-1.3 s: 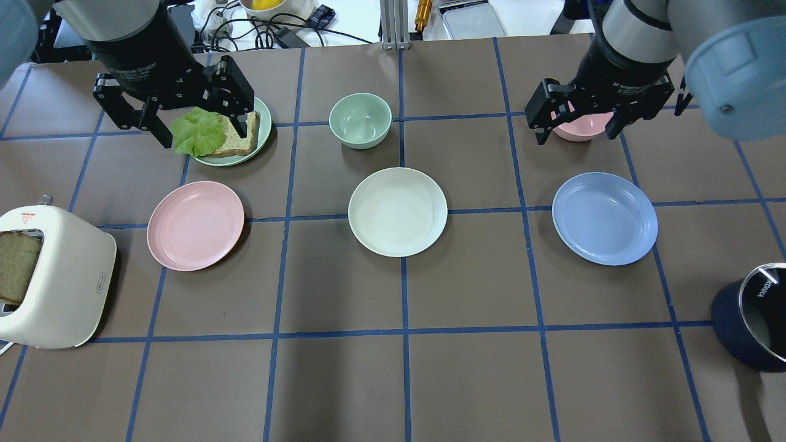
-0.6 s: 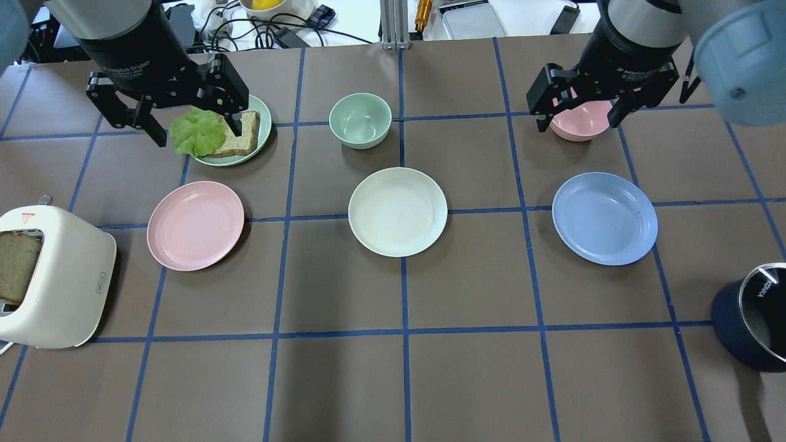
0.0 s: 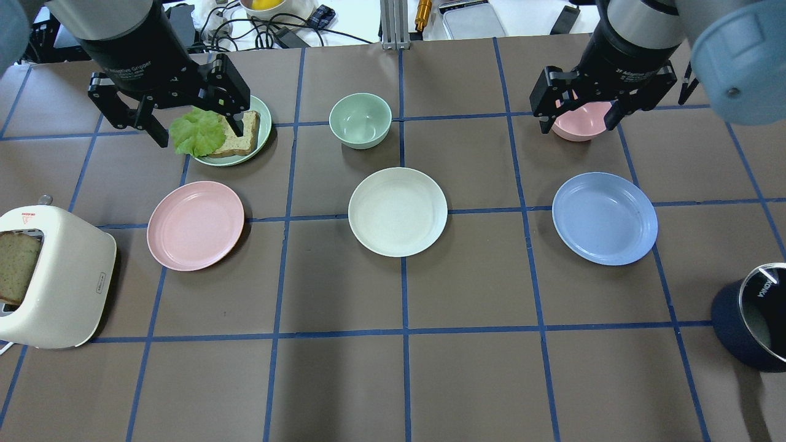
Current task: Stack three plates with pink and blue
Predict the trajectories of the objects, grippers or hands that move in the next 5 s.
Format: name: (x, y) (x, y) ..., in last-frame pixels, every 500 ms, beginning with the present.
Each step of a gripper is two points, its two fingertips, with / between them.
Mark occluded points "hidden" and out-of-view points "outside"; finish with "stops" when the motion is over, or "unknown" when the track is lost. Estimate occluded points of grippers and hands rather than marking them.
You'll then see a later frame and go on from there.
pink plate: (195, 226) (195, 226) (195, 226) (195, 226) (195, 226) (195, 226) (214, 220) (264, 210) (332, 206) (381, 207) (395, 210)
blue plate: (604, 219) (604, 219) (604, 219) (604, 219) (604, 219) (604, 219) (604, 219) (604, 219) (605, 219) (606, 220) (614, 205)
robot's left gripper: (169, 142)/(238, 132) (173, 150)/(240, 141) (196, 182)/(253, 173) (227, 227)/(272, 225) (228, 231)/(268, 236) (241, 232)/(256, 234) (257, 225)/(259, 225) (307, 192)/(310, 192) (376, 187)/(378, 187) (430, 197)/(432, 197) (441, 199)/(444, 199)
robot's right gripper: (544, 128)/(605, 125) (550, 134)/(612, 132) (582, 142)/(641, 144) (633, 163)/(688, 164) (644, 182)/(696, 184) (640, 200)/(690, 204) (642, 207)/(686, 209) (637, 215)/(673, 218) (639, 223)/(659, 225) (647, 225)/(650, 225) (661, 205)/(664, 205)

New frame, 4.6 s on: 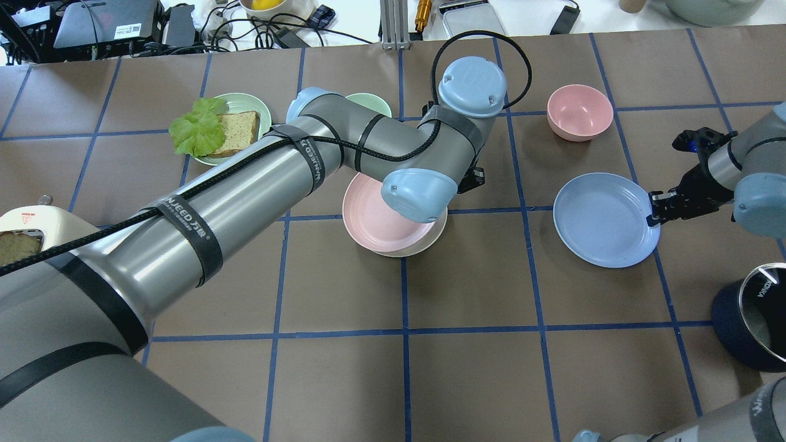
blue plate: (607, 220) (616, 199) (572, 192) (520, 188) (467, 183) (440, 188) (420, 196) (403, 203) (400, 206) stops
robot's left gripper: (437, 196)/(439, 196) (436, 200)/(448, 200) (395, 172)/(441, 171) (304, 151)/(359, 150) (233, 166)/(296, 163) (214, 171)/(278, 165) (211, 164)/(275, 158) stops
robot's right gripper: (650, 222)/(653, 222) (665, 198)/(668, 198) (658, 170)/(660, 171) (594, 173)/(596, 174) (514, 190)/(516, 191) (469, 202)/(471, 203) (457, 209)/(459, 211) (448, 208)/(462, 215) (454, 160)/(498, 177) (517, 95)/(571, 106) (543, 105)/(607, 110)

